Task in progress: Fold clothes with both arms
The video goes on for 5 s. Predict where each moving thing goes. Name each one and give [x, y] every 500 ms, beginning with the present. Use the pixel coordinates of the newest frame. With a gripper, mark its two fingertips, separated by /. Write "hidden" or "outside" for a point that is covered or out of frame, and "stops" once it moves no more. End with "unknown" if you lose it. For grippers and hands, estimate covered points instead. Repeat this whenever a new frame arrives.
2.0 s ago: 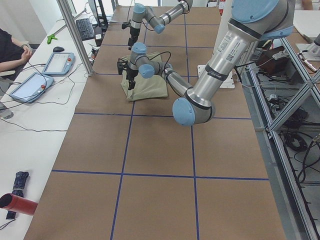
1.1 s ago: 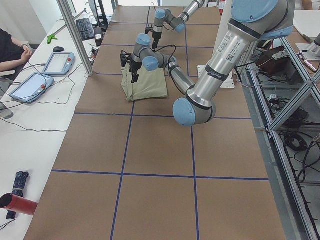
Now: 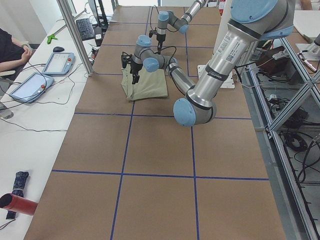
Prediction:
olive green shirt: [144, 76] [154, 70] [163, 63] [164, 62] [165, 62] [166, 61] [166, 61] [166, 61] [166, 61] [164, 63] [160, 66]
robot's left gripper: [133, 84]/[132, 74] [135, 83]/[133, 73] [138, 81]/[135, 71] [141, 80]/[139, 70] [157, 81]/[154, 71] [175, 83]/[171, 74] [175, 84]/[171, 76] [175, 85]/[170, 77] [173, 83]/[171, 79] [167, 81]/[167, 81] [149, 84]/[149, 83]
robot's right gripper: [159, 54]/[159, 54] [169, 46]/[169, 46] [186, 42]/[186, 42] [192, 42]/[192, 40] [176, 33]/[177, 31] [169, 28]/[170, 26] stops

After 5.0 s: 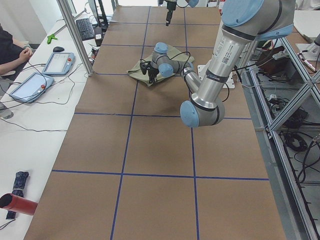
olive green shirt: [161, 65] [154, 69] [148, 73] [142, 77] stops
robot's left gripper: [150, 83]/[150, 83] [130, 92]/[130, 91] [114, 84]/[113, 84] [108, 82]/[108, 80] [106, 82]/[106, 73] [112, 85]/[112, 74] [126, 85]/[126, 74] [129, 85]/[130, 73] stops
robot's right gripper: [167, 27]/[169, 25] [167, 26]/[168, 24] [167, 26]/[168, 24] [166, 25]/[168, 24] [164, 27]/[165, 25] [157, 39]/[159, 35] [155, 55]/[154, 49] [158, 67]/[155, 60] stops

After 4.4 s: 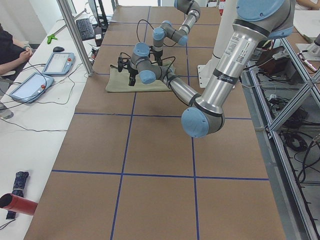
robot's left gripper: [130, 85]/[130, 74] [130, 84]/[130, 72] [130, 83]/[130, 71] [131, 82]/[131, 71] [131, 82]/[132, 71] [131, 83]/[132, 71] [131, 83]/[132, 71] [131, 82]/[132, 71] [131, 82]/[132, 71] [132, 81]/[132, 70] [133, 78]/[133, 66]
robot's right gripper: [159, 68]/[156, 61] [159, 68]/[156, 60] [157, 65]/[154, 57] [154, 59]/[151, 52] [151, 61]/[148, 53] [149, 64]/[146, 57] [151, 65]/[148, 58] [150, 64]/[147, 56] [148, 60]/[146, 52] [145, 56]/[142, 49] [138, 60]/[136, 53]

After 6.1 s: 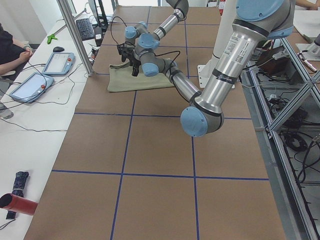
robot's left gripper: [133, 75]/[134, 63] [133, 74]/[134, 62] [133, 75]/[134, 63] [134, 73]/[135, 61] [134, 72]/[135, 60] [135, 71]/[136, 58] [146, 71]/[145, 59] [164, 75]/[159, 64] [173, 81]/[168, 73] [175, 84]/[169, 76] [176, 85]/[170, 78]
robot's right gripper: [131, 66]/[129, 58] [127, 65]/[125, 57] [126, 65]/[124, 57] [125, 65]/[123, 58] [122, 61]/[121, 54] [121, 60]/[120, 52] [124, 56]/[122, 49] [133, 49]/[131, 43] [137, 45]/[136, 40] stops

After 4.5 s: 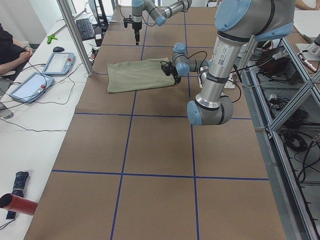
robot's left gripper: [175, 84]/[169, 76] [176, 85]/[170, 78] [174, 86]/[170, 81] [173, 83]/[172, 82] [173, 81]/[173, 80] [177, 77]/[177, 77] stops
robot's right gripper: [138, 45]/[136, 39] [138, 45]/[137, 39] [137, 45]/[136, 40] [137, 45]/[136, 40] [139, 47]/[138, 41] [153, 55]/[153, 50] [164, 62]/[166, 57] [171, 64]/[174, 58] [172, 65]/[175, 59] [173, 65]/[175, 59] [173, 65]/[175, 61]

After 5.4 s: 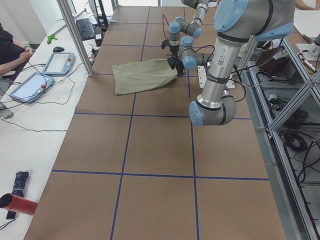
olive green shirt: [144, 76] [148, 76] [152, 77] [156, 77] [159, 77] [157, 78] [152, 79] stops
robot's left gripper: [178, 76]/[178, 76] [179, 76]/[178, 75] [184, 75]/[184, 74] [194, 71]/[193, 70] [194, 69]/[194, 68] [179, 70]/[179, 69] [164, 75]/[164, 74] [156, 79]/[155, 78] [137, 92]/[135, 85] [130, 95]/[128, 86] [120, 98]/[120, 88]
robot's right gripper: [174, 64]/[175, 63] [174, 63]/[174, 63] [176, 62]/[176, 62] [185, 59]/[185, 58] [186, 55]/[186, 55] [169, 55]/[169, 55] [150, 58]/[150, 58] [142, 62]/[142, 62] [134, 66]/[135, 65] [128, 64]/[134, 62] [138, 70]/[141, 65]

